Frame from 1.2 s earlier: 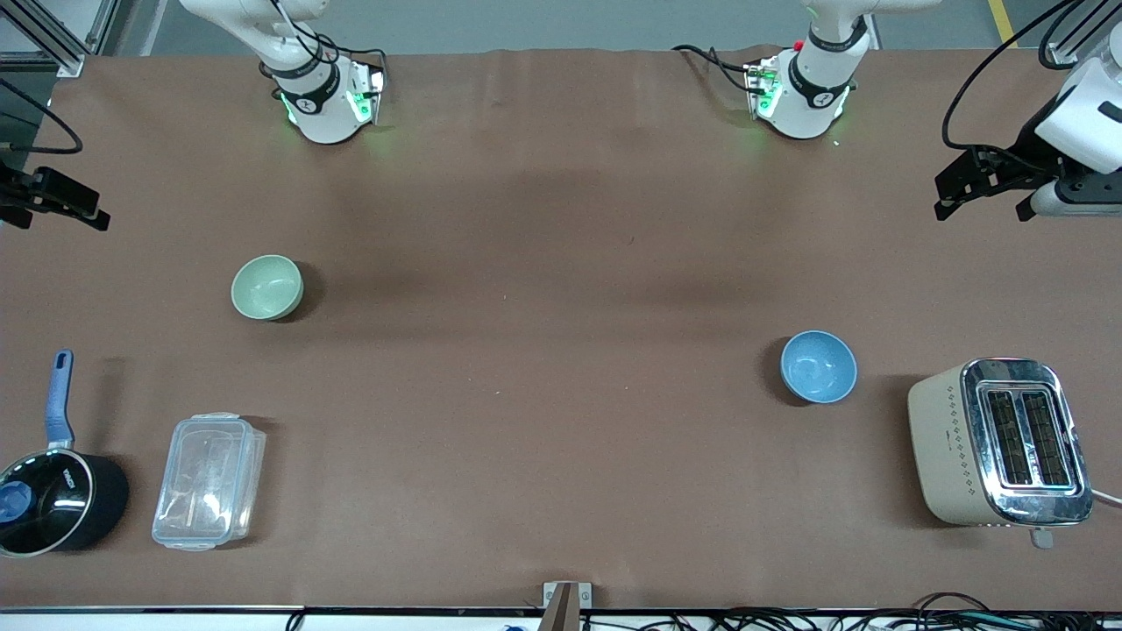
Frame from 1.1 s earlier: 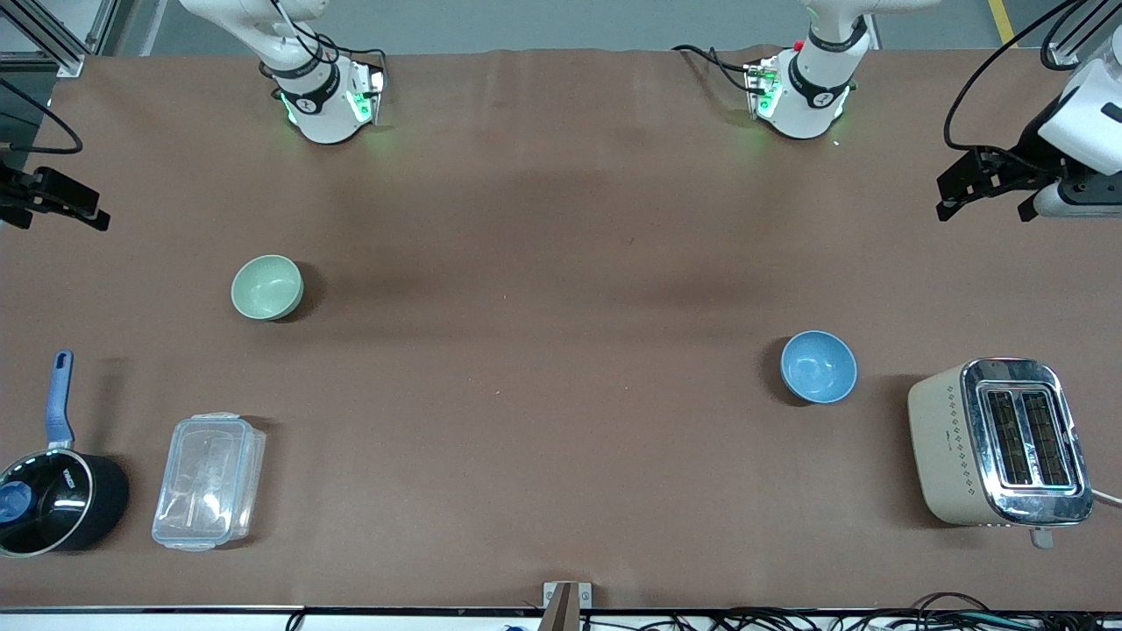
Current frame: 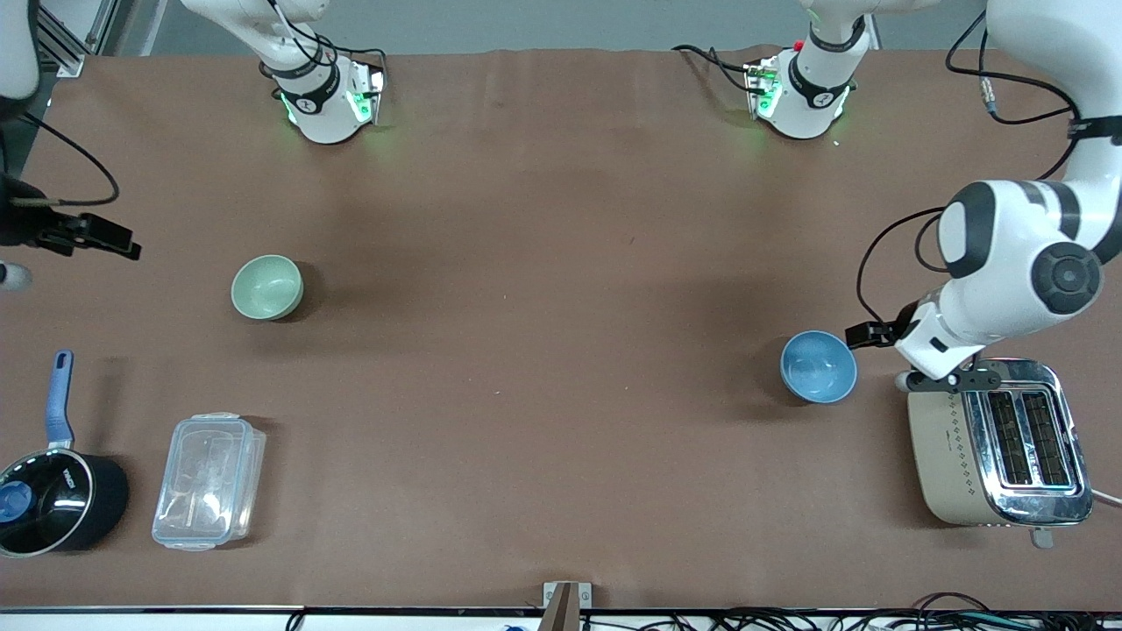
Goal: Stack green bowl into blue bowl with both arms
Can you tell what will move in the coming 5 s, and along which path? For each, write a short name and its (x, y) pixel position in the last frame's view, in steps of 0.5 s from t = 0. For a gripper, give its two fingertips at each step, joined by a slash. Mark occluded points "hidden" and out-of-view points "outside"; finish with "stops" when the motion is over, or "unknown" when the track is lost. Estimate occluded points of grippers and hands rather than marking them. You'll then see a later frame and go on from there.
green bowl: (266, 287) (266, 287) (266, 287) (266, 287) (266, 287) (267, 287) (269, 287) (264, 286) (288, 286) (373, 289) (448, 292)
blue bowl: (819, 366) (819, 366) (819, 366) (816, 366) (794, 361) (708, 343) (580, 321) (517, 310) stops
robot's left gripper: (851, 345)/(903, 344) (824, 351)/(868, 350) (823, 361)/(859, 360) (836, 364)/(848, 364) (841, 366)/(843, 366) (748, 340)/(750, 340) (594, 311)/(596, 310) (542, 298)/(545, 297) (556, 331)/(585, 320) (731, 346)/(789, 326) (844, 279)/(916, 271)
robot's right gripper: (77, 251)/(138, 254) (132, 274)/(183, 277) (168, 277)/(215, 281) (201, 283)/(240, 286) (217, 287)/(253, 289) (230, 288)/(248, 289) (239, 288)/(241, 288) (233, 284)/(235, 284) (239, 288)/(241, 288) (337, 288)/(340, 288) (422, 298)/(424, 298)

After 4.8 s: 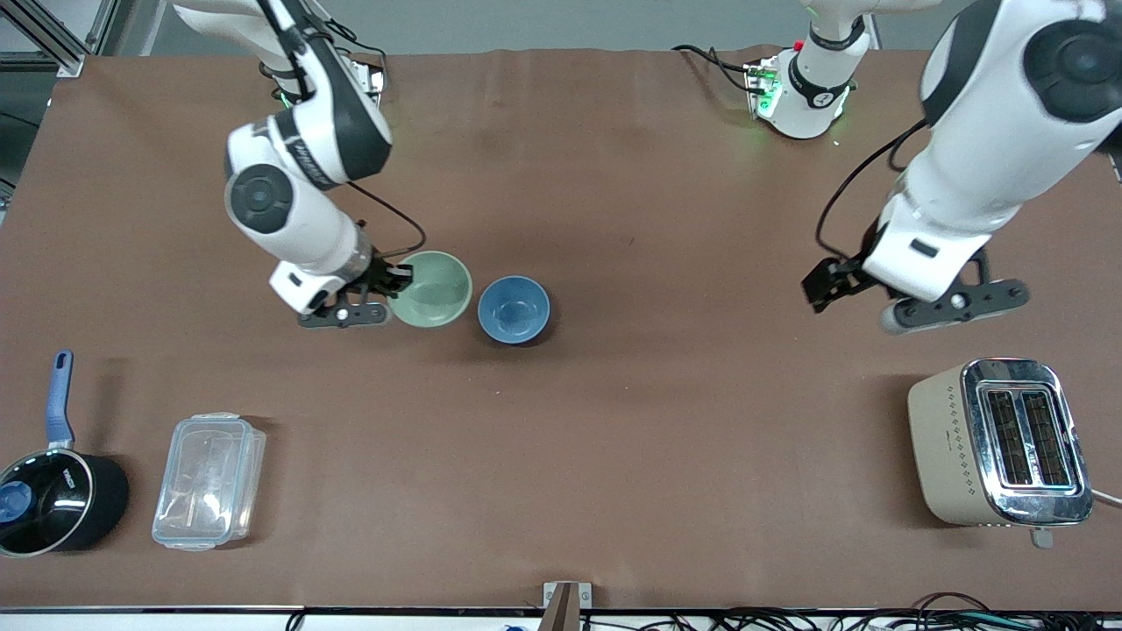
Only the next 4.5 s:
green bowl: (430, 289) (473, 296) (500, 292) (508, 289) (508, 294) (509, 298) (510, 302) stops
robot's left gripper: (816, 306)/(884, 293) (892, 251)/(967, 250) (912, 227)/(986, 229) (912, 226)/(985, 229) (915, 221)/(989, 224) stops
robot's right gripper: (391, 293)/(394, 292) (443, 304)/(445, 303) (469, 295)/(471, 295) (472, 295)/(474, 294) (474, 301)/(476, 301) (474, 302)/(477, 302) (479, 306)/(482, 305) (476, 307)/(490, 305) (410, 322)/(458, 316) (254, 325)/(308, 324)

